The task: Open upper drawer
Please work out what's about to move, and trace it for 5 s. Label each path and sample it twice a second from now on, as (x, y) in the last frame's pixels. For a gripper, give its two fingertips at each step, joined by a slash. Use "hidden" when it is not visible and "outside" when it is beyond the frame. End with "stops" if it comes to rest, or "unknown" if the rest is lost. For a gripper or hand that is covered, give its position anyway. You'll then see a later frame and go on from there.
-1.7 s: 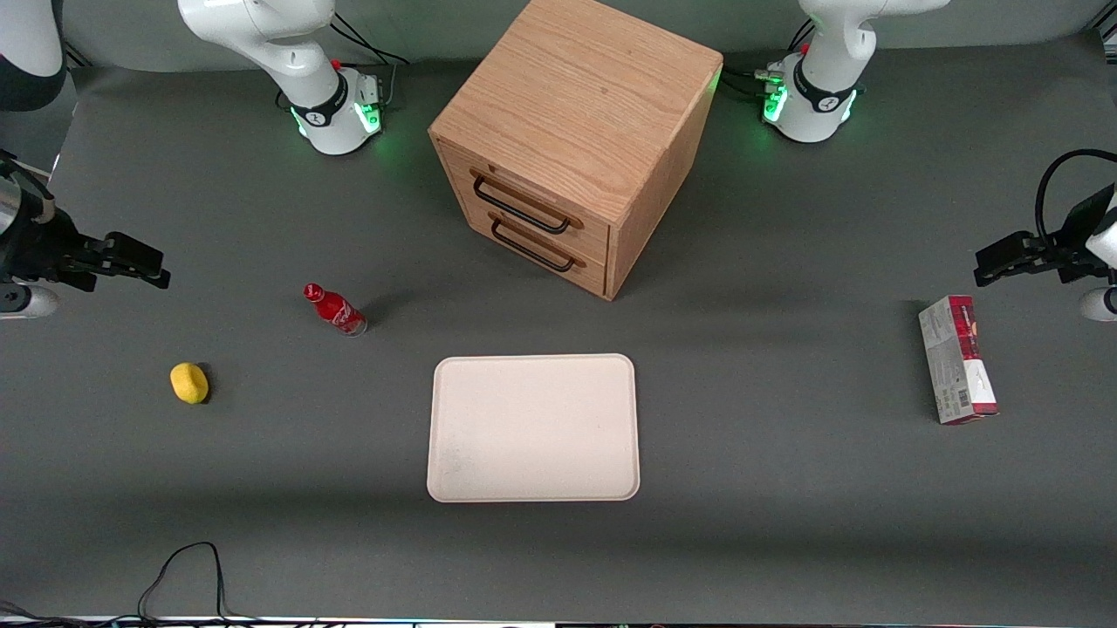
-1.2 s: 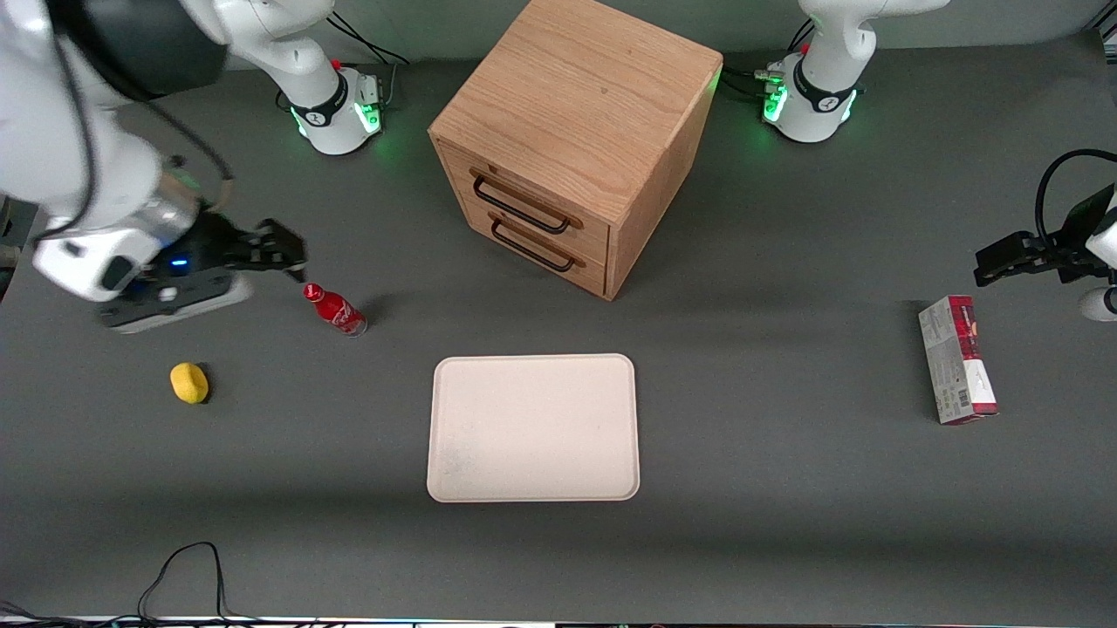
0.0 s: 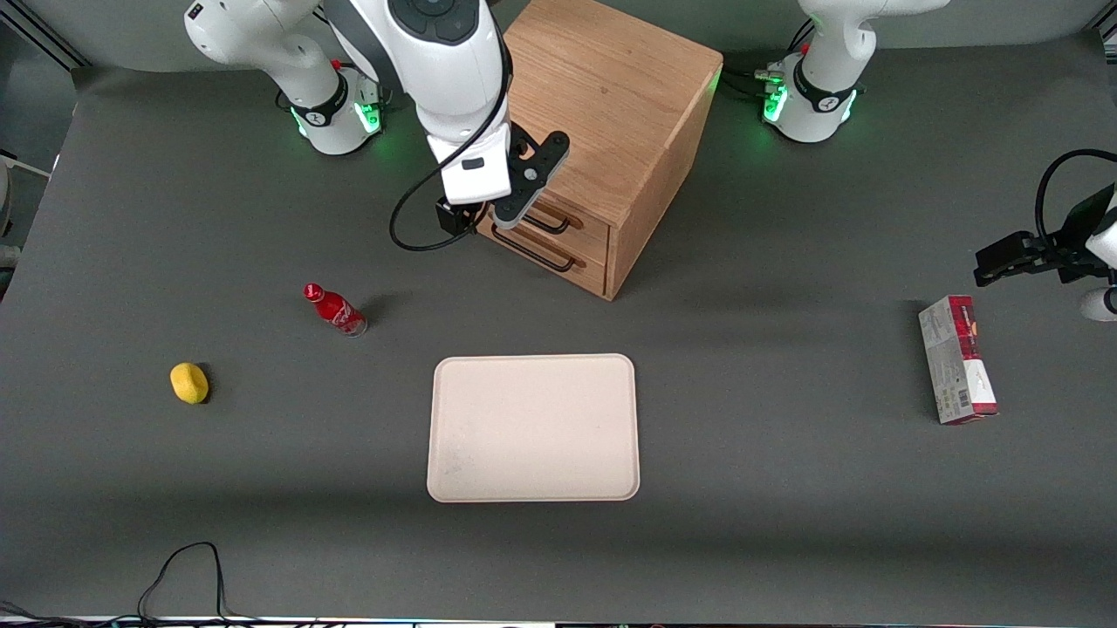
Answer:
wooden upper drawer with black handle: (558, 145) (558, 145) (558, 145) (558, 145) (558, 145) (558, 145) (549, 160) (532, 186) (523, 200) (512, 217) (500, 236)
gripper: (471, 228)/(509, 180) (484, 223)/(516, 171) (488, 242)/(519, 193) (488, 248)/(518, 202) (486, 257)/(516, 212) (487, 260)/(516, 216) (474, 277)/(505, 233) (451, 301)/(484, 257) (446, 314)/(479, 269) (431, 340)/(465, 296) (414, 363)/(450, 318)

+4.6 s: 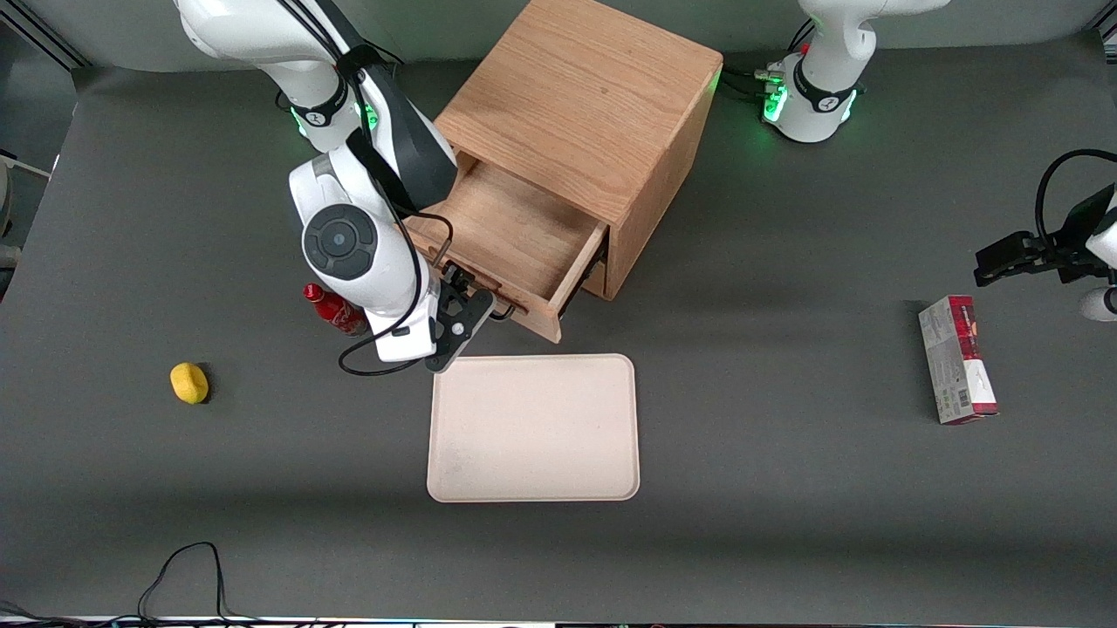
wooden upper drawer with black handle: (510, 222) (497, 241) (487, 258) stops
gripper: (428, 344)/(463, 300) (412, 366)/(448, 322) (394, 383)/(433, 340) (391, 385)/(431, 340) (318, 378)/(370, 333) (184, 347)/(252, 324) (120, 325)/(187, 317) (113, 304)/(179, 302) (86, 305)/(151, 306) stops

